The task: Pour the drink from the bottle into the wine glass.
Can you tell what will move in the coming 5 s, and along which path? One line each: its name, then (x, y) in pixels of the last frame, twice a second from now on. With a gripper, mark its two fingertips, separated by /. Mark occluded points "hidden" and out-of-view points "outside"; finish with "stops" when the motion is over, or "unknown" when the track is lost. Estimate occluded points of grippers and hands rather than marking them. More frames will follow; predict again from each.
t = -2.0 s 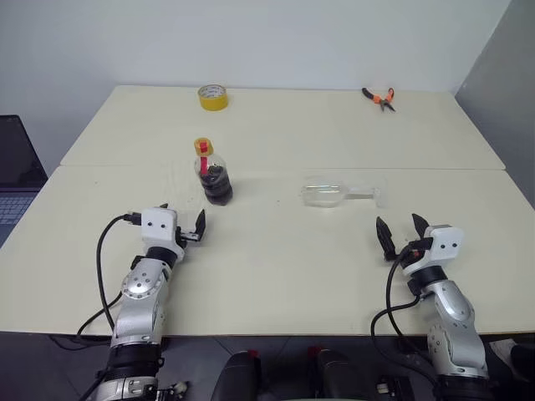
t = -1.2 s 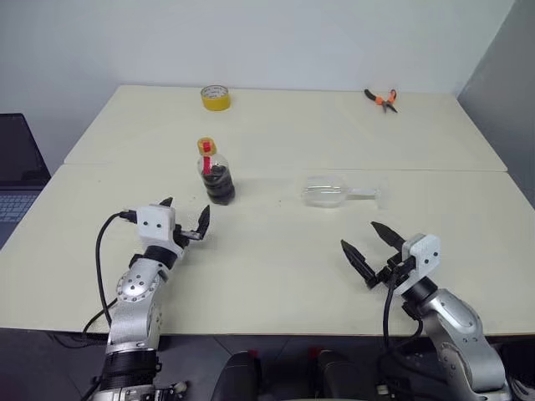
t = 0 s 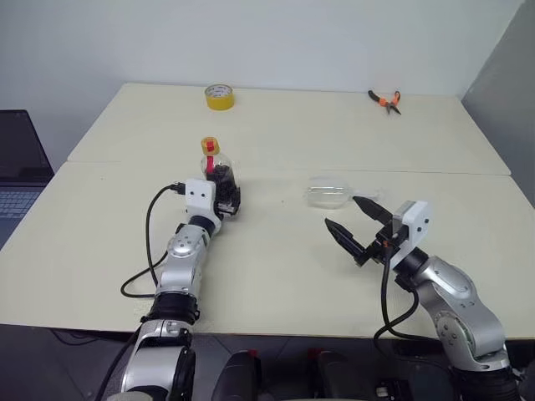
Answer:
cola bottle: (219, 174) (221, 175) (222, 175) (237, 185) (255, 189) (256, 189) (255, 189) (252, 187) (253, 188) (256, 188) (258, 189)
yellow bottle cap: (210, 145) (212, 146) (215, 147) (237, 155) (261, 161) (262, 162) (262, 162) (259, 160) (260, 163) (263, 163) (265, 163)
left gripper: (203, 180)/(239, 185) (208, 176)/(239, 181) (211, 175)/(237, 179) (226, 184)/(249, 188) (245, 189)/(267, 195) (246, 189)/(267, 195) (244, 189)/(266, 195) (242, 187)/(263, 194) (242, 188)/(263, 195) stops
right gripper: (325, 219)/(353, 197) (322, 217)/(350, 195) (318, 215)/(347, 193) (285, 180)/(318, 159) (252, 167)/(287, 153) (246, 164)/(278, 152) (252, 163)/(269, 155) (251, 165)/(258, 150) (257, 169)/(278, 147) (252, 164)/(280, 151) (251, 167)/(277, 155)

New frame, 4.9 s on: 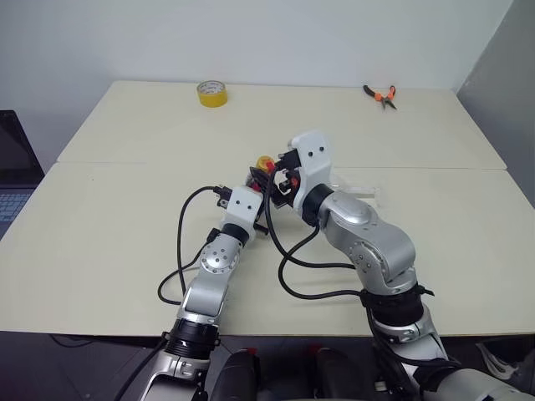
cola bottle: (257, 189) (258, 188) (257, 187) (255, 188) (260, 184) (261, 184) (267, 187) (262, 185) (261, 185) (263, 185) (269, 188)
yellow bottle cap: (265, 164) (266, 163) (264, 160) (261, 164) (265, 159) (268, 158) (277, 161) (271, 159) (270, 157) (273, 159) (281, 163)
right gripper: (250, 167)/(278, 155) (254, 165)/(273, 155) (255, 165)/(266, 152) (270, 170)/(290, 146) (249, 163)/(281, 138) (254, 156)/(289, 136) (273, 164)/(307, 144) (269, 166)/(303, 144) (258, 157)/(293, 136) (263, 156)/(297, 135) (276, 163)/(309, 140)

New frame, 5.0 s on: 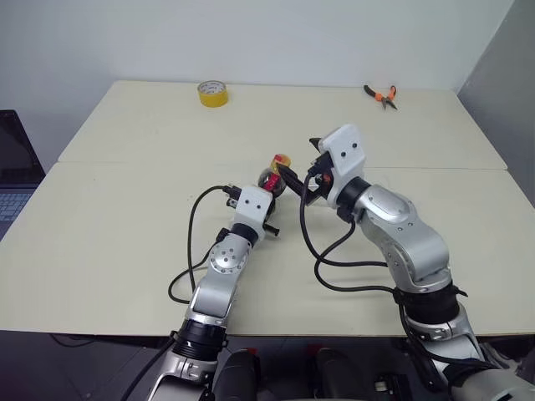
cola bottle: (269, 188) (262, 185) (263, 184) (263, 183) (258, 182) (234, 177) (209, 169) (204, 166) (202, 165) stops
yellow bottle cap: (281, 163) (271, 160) (276, 156) (281, 153) (289, 179) (298, 179) (305, 180) hidden (305, 180) stops
left gripper: (256, 190)/(277, 197) (250, 186)/(271, 193) (250, 186)/(271, 192) (251, 185)/(271, 192) (246, 183)/(267, 190) (221, 178)/(243, 182) (196, 169)/(219, 171) (190, 169)/(221, 172) (189, 174)/(227, 176) (194, 206)/(227, 219) (251, 197)/(273, 228)
right gripper: (276, 163)/(309, 140) (282, 172)/(313, 150) (285, 165)/(318, 146) (289, 157)/(322, 142) (285, 171)/(318, 154) (275, 194)/(303, 169) (267, 211)/(293, 182) (258, 210)/(284, 180) (257, 211)/(283, 180) (313, 220)/(341, 190) (354, 212)/(367, 177)

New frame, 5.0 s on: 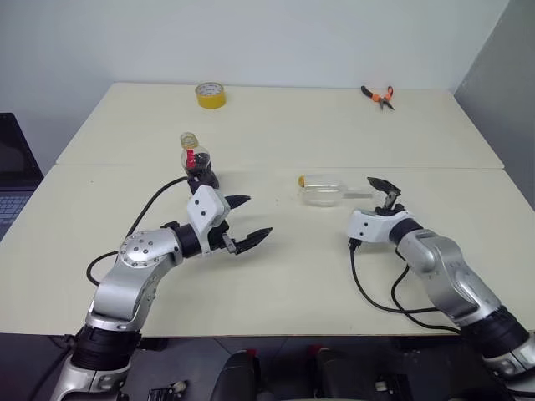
yellow bottle cap: (303, 180) (303, 180) (304, 181) (305, 181) (307, 180) (305, 180) (305, 179) (304, 172) stops
clear wine glass: (339, 191) (339, 191) (320, 184) (301, 176) (285, 179) (291, 186) (291, 188) (293, 190) (295, 191) stops
left gripper: (251, 197)/(273, 228) (256, 194)/(278, 221) (244, 191)/(266, 218) (231, 189)/(254, 216) (217, 183)/(240, 211) (218, 176)/(241, 209) (220, 175)/(242, 210) (222, 174)/(243, 210) (220, 176)/(243, 208) (214, 184)/(244, 203) (190, 187)/(227, 195)
right gripper: (354, 212)/(367, 177) (345, 205)/(359, 170) (322, 199)/(334, 178) (298, 194)/(310, 185) (277, 196)/(289, 195) (283, 201)/(295, 200) (281, 205)/(295, 202) (276, 216)/(301, 203) (287, 225)/(315, 206) (316, 239)/(343, 214) (317, 235)/(343, 207)

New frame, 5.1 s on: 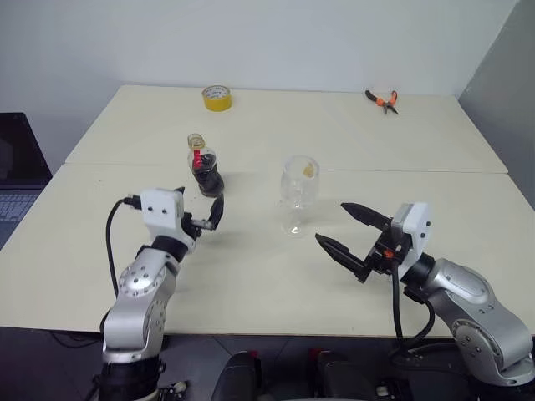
cola bottle: (205, 167) (205, 167) (205, 167) (211, 164) (229, 156) (247, 149) (264, 145) (269, 142) (270, 135) (271, 128) (269, 124)
left gripper: (184, 187)/(222, 193) (178, 183)/(217, 188) (183, 175)/(222, 180) (195, 163)/(231, 166) (216, 154)/(244, 161) (236, 145)/(258, 156) (254, 136)/(268, 155) (262, 129)/(266, 152) (269, 122)/(267, 144) (276, 116)/(268, 136) (279, 111)/(268, 132)
right gripper: (315, 234)/(341, 205) (310, 239)/(335, 207) (305, 252)/(327, 212) (303, 250)/(326, 211) (303, 234)/(329, 198) (303, 218)/(333, 186) (303, 208)/(334, 180) (300, 206)/(333, 178) (297, 205)/(329, 178) stops

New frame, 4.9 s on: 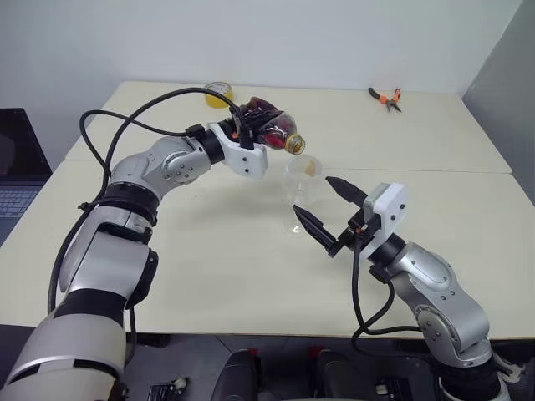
cola bottle: (269, 124) (270, 120) (270, 118) (269, 118) (269, 118) (269, 116) (272, 117) (257, 124) (214, 153) (191, 165) (192, 164)
left gripper: (279, 112)/(268, 133) (278, 108)/(268, 129) (278, 107)/(267, 128) (276, 107)/(267, 128) (276, 107)/(267, 128) (275, 106)/(267, 126) (273, 104)/(270, 126) (247, 114)/(262, 132) (202, 151)/(225, 155) (177, 165)/(202, 168) (176, 165)/(208, 167)
right gripper: (293, 205)/(325, 177) (293, 205)/(325, 177) (293, 206)/(324, 178) (293, 207)/(324, 179) (293, 207)/(324, 179) (293, 208)/(324, 180) (292, 209)/(324, 180) (289, 213)/(321, 179) (289, 219)/(319, 182) (289, 224)/(316, 188) (290, 229)/(316, 193)

